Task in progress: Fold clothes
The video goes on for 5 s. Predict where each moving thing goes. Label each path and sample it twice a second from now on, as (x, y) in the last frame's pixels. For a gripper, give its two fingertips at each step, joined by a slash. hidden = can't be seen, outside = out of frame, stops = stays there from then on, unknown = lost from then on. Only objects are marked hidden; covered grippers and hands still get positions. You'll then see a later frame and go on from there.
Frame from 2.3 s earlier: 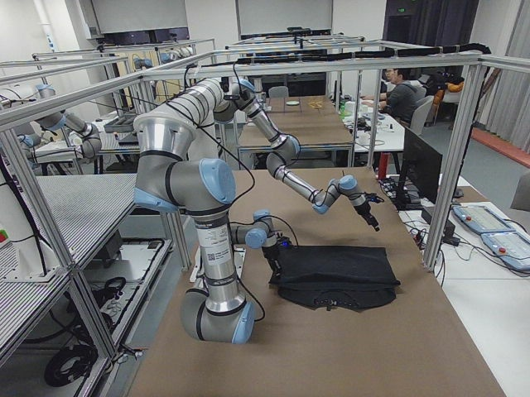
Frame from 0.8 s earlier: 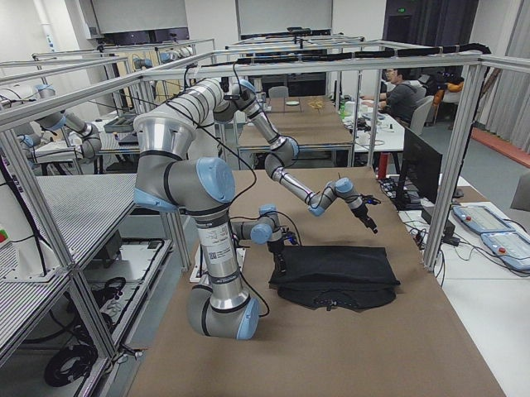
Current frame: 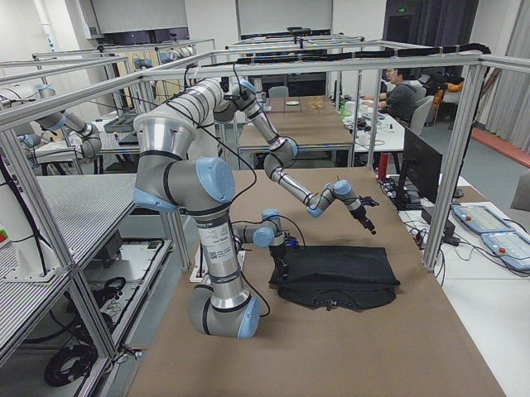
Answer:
black T-shirt: (334, 275) (334, 275) (334, 275) (333, 276) (326, 279) (319, 282) (316, 283) stops
left gripper: (285, 280)/(287, 275) (284, 280)/(286, 276) (284, 280)/(286, 277) (282, 281)/(285, 277) (272, 284)/(275, 281) (262, 288)/(265, 285) (261, 286)/(264, 284) (259, 284)/(263, 282) (253, 290)/(258, 288) (246, 298)/(251, 295) (246, 296)/(250, 293)

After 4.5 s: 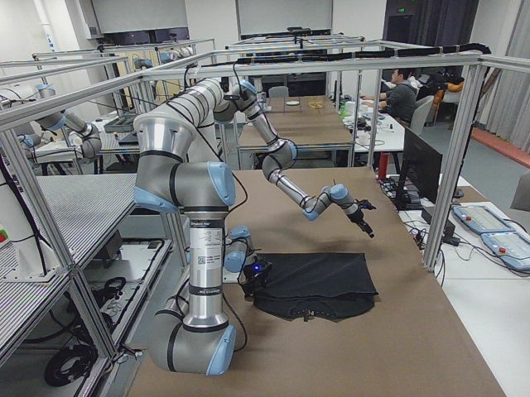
black T-shirt: (312, 285) (312, 285) (313, 285) (313, 285) (313, 285) (313, 285) (313, 285) (313, 285) (317, 284) (321, 284) (327, 284)
left gripper: (246, 299)/(251, 295) (246, 296)/(250, 293) (247, 293)/(250, 291) (247, 291)/(249, 289) (246, 288)/(248, 287) (246, 288)/(248, 286) (246, 288)/(248, 287) (246, 289)/(248, 287) (253, 285)/(255, 284) (259, 282)/(262, 280) (278, 281)/(280, 279)
right gripper: (371, 237)/(373, 236) (371, 237)/(373, 235) (370, 237)/(373, 235) (367, 237)/(369, 235) (321, 236)/(327, 236) (282, 236)/(291, 238) (267, 246)/(275, 247) (251, 255)/(259, 256) (257, 247)/(263, 247) (262, 239)/(266, 239) (278, 234)/(280, 234)

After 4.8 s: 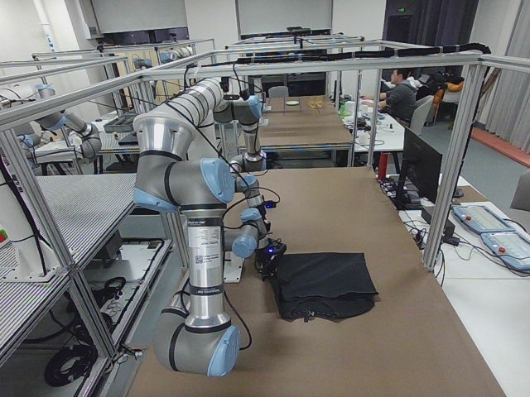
black T-shirt: (323, 284) (334, 285) (346, 286) (356, 287) stops
left gripper: (263, 280)/(266, 278) (305, 283)/(307, 281) (346, 286)/(348, 284) (382, 289)/(385, 287) (377, 289)/(380, 286) (371, 289)/(375, 286) (369, 289)/(373, 286) (378, 290)/(383, 287) (398, 299)/(405, 288) (421, 328)/(432, 316) (444, 371)/(461, 366)
right gripper: (266, 234)/(268, 234) (300, 234)/(303, 234) (334, 234)/(337, 233) (366, 234)/(368, 233) (372, 231)/(374, 229) (377, 229)/(380, 226) (382, 226)/(385, 223) (382, 225)/(386, 223) (383, 225)/(387, 222) (376, 214)/(380, 211) (364, 195)/(367, 193)

